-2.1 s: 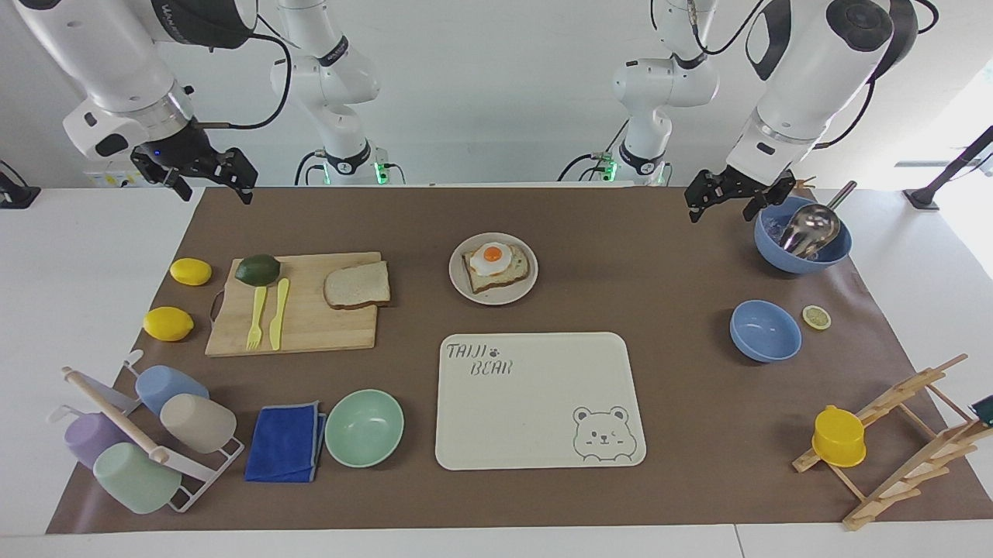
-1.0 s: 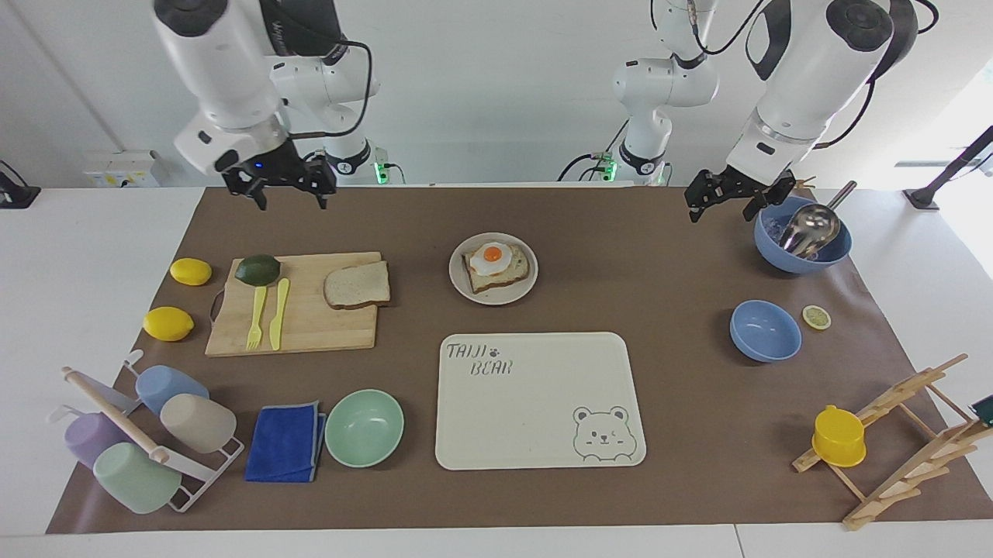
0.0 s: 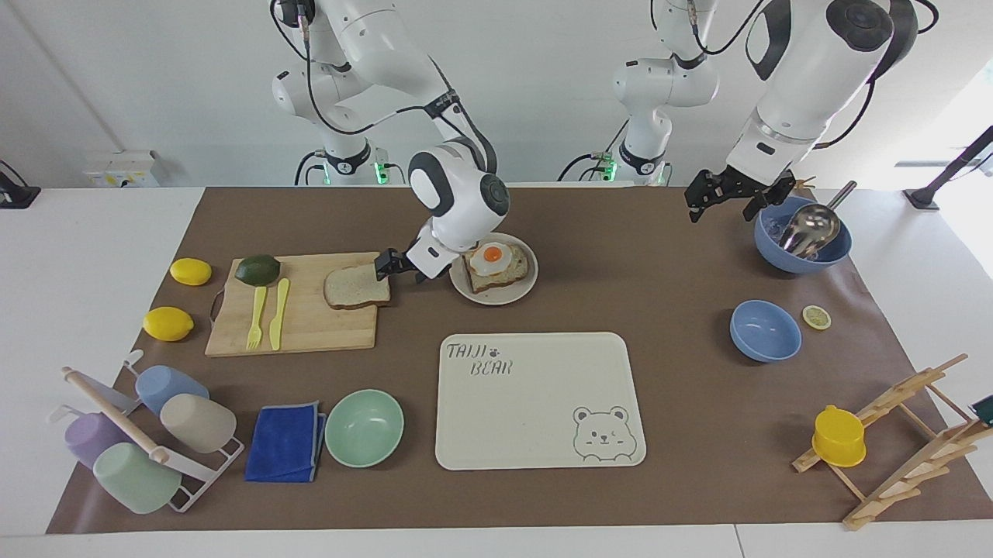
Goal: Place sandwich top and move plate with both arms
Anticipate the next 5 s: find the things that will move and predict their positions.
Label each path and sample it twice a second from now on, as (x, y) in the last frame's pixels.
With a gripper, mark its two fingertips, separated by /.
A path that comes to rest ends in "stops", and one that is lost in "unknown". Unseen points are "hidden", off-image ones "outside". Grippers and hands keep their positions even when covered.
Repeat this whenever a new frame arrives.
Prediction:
plain bread slice: (357, 285) (356, 286) (362, 286) (416, 275) (483, 261) (490, 264) stops
robot's left gripper: (696, 219)/(746, 216) (696, 219)/(746, 216) (696, 219)/(746, 216) (696, 219)/(746, 216) (700, 219)/(749, 216) (699, 219)/(749, 216) (691, 225)/(740, 222) (591, 236)/(634, 236) (531, 257)/(567, 257) (525, 266)/(550, 266) (528, 267)/(540, 267)
robot's right gripper: (374, 280)/(410, 282) (365, 278)/(392, 280) (372, 278)/(383, 279) (436, 254)/(439, 254) (507, 239)/(509, 239) (515, 243)/(531, 243) (454, 257)/(500, 261) (296, 197)/(352, 203) (250, 198)/(305, 201) (229, 199)/(284, 201) (221, 200)/(277, 201)

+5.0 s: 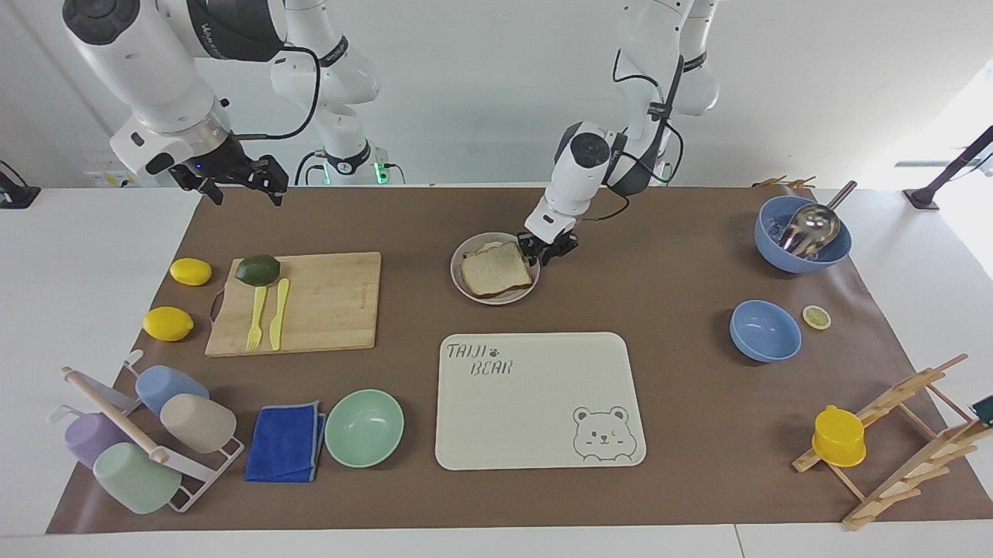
plain bread slice: (495, 270) (495, 270) (507, 304) (528, 353) (549, 400) stops
round beige plate: (495, 268) (495, 268) (508, 298) (530, 344) (549, 391) stops
bread slice with fried egg: (496, 267) (496, 267) (510, 295) (531, 339) (551, 384) stops
robot's left gripper: (528, 267)/(539, 267) (531, 268)/(533, 268) (549, 277)/(551, 277) (577, 340)/(579, 339) (597, 381)/(599, 381) (594, 382)/(597, 382) (589, 383)/(621, 379) (673, 323)/(716, 317) (719, 238)/(767, 235) (709, 218)/(757, 215) (721, 211)/(772, 209)

